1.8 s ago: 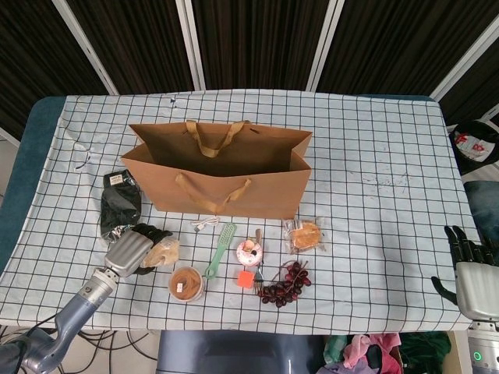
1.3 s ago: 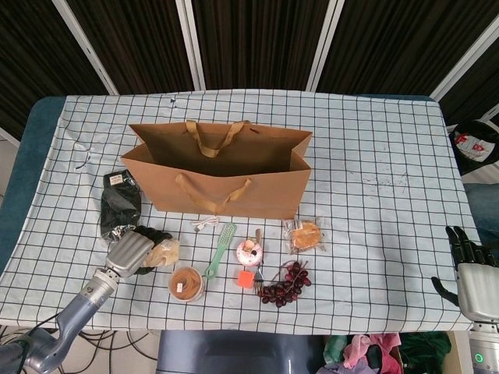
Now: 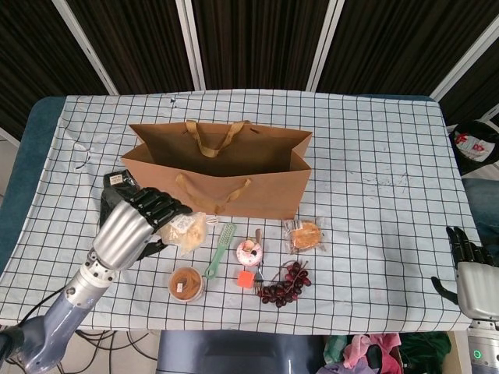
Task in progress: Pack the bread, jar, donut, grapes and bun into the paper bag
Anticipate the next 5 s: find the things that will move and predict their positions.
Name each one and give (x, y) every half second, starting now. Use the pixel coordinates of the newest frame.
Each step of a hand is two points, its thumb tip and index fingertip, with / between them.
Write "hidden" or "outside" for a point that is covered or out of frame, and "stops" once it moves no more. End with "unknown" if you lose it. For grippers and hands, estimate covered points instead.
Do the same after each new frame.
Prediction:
wrapped pale bread: (184, 231) (217, 157) (224, 169) (229, 180) stops
clear jar with brown contents: (186, 284) (186, 284) (186, 284) (186, 284) (186, 284) (186, 284) (186, 284) (186, 284) (186, 283) (191, 269) (200, 248)
left robot hand: (168, 244)/(192, 210) (203, 175)/(224, 136) (212, 165)/(226, 104) (174, 181)/(182, 109) (119, 245)/(121, 184) (121, 293)/(145, 240) (151, 299)/(183, 252) (174, 303)/(207, 261) (179, 300)/(207, 269) (184, 289)/(210, 258) (190, 271)/(219, 235)

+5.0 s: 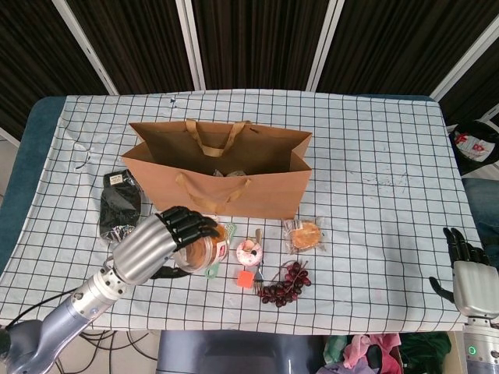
clear jar with brown contents: (200, 248) (206, 169) (203, 161) hidden hidden hidden hidden hidden hidden hidden hidden
left robot hand: (190, 271)/(219, 235) (200, 197)/(222, 149) (200, 170)/(217, 114) (179, 169)/(190, 105) (146, 218)/(159, 160) (141, 278)/(164, 233) (188, 283)/(216, 244) (229, 269)/(256, 235) (243, 266)/(267, 238) (245, 265)/(264, 242) (247, 263)/(267, 241)

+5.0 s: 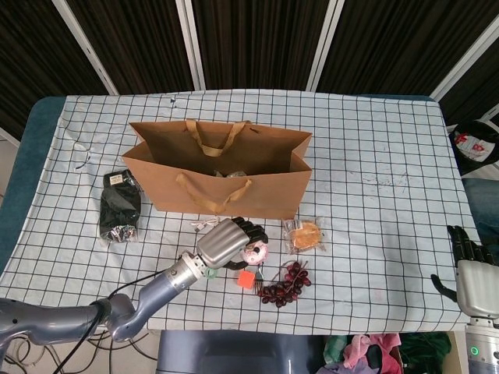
pink frosted donut: (254, 251) (263, 252) (241, 189) (209, 139) hidden hidden hidden hidden hidden hidden hidden
left robot hand: (247, 263)/(267, 241) (254, 267)/(276, 243) (238, 210)/(249, 175) (209, 160)/(217, 123) (201, 168)/(211, 109) (125, 206)/(129, 149) (60, 244)/(57, 193) (47, 262)/(39, 211) stops
right robot hand: (433, 275)/(449, 226) (434, 275)/(451, 226) (431, 276)/(447, 227) (429, 276)/(444, 227) (431, 275)/(446, 227) (423, 275)/(437, 226) (389, 282)/(389, 232) (332, 295)/(307, 250) (302, 302)/(266, 267) (297, 301)/(261, 268) (294, 298)/(265, 272)

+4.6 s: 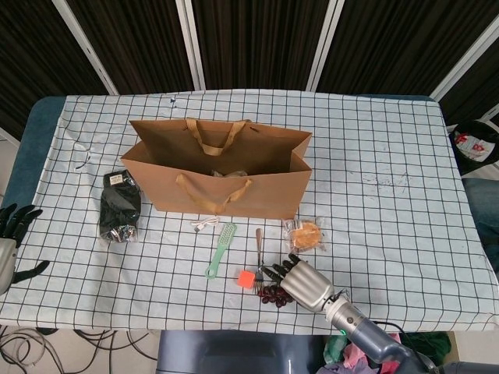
bunch of dark red grapes: (286, 286) (285, 286) (284, 284) (289, 284) (304, 265) (333, 229) (330, 187) (272, 160) (246, 163) hidden hidden
left robot hand: (49, 262)/(42, 210) (50, 262)/(43, 211) (52, 264)/(47, 214) (49, 263)/(44, 213) (51, 264)/(47, 215) (53, 267)/(50, 217) (54, 267)/(52, 218) (53, 266)/(50, 217) (52, 268)/(50, 218) (48, 266)/(44, 217) (47, 265)/(41, 215)
right robot hand: (296, 301)/(261, 268) (293, 297)/(266, 273) (292, 294)/(274, 276) (292, 292)/(276, 273) (306, 272)/(291, 253) (336, 238)/(322, 212) (333, 197)/(319, 166) (274, 164)/(259, 135) (250, 167)/(224, 127) (270, 160)/(234, 102) (356, 196)/(341, 138)

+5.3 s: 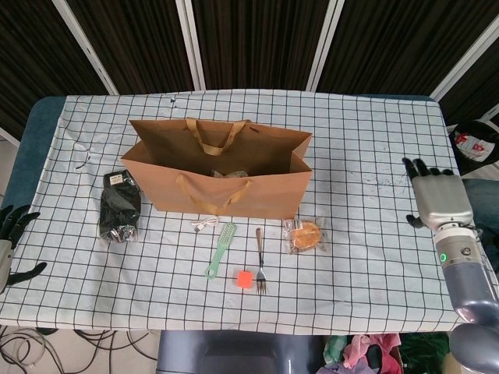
wrapped golden bun: (305, 235) (305, 235) (305, 235) (304, 238) (303, 241) (316, 232) (399, 185) (370, 138) (244, 152) (219, 162) (207, 175)
left robot hand: (46, 263)/(40, 213) (44, 262)/(37, 212) (41, 261)/(34, 211) (42, 261)/(33, 211) (42, 262)/(34, 212) (42, 262)/(34, 212) (44, 264)/(37, 214) (43, 263)/(35, 213) (41, 262)/(33, 211) stops
right robot hand: (409, 217)/(405, 160) (360, 250)/(349, 201) (317, 256)/(303, 212) (312, 254)/(299, 215) (308, 253)/(298, 223) (318, 247)/(312, 215) (394, 204)/(402, 163) (366, 161)/(370, 111) (251, 172)/(239, 126) (237, 175)/(225, 126) (288, 166)/(287, 96)

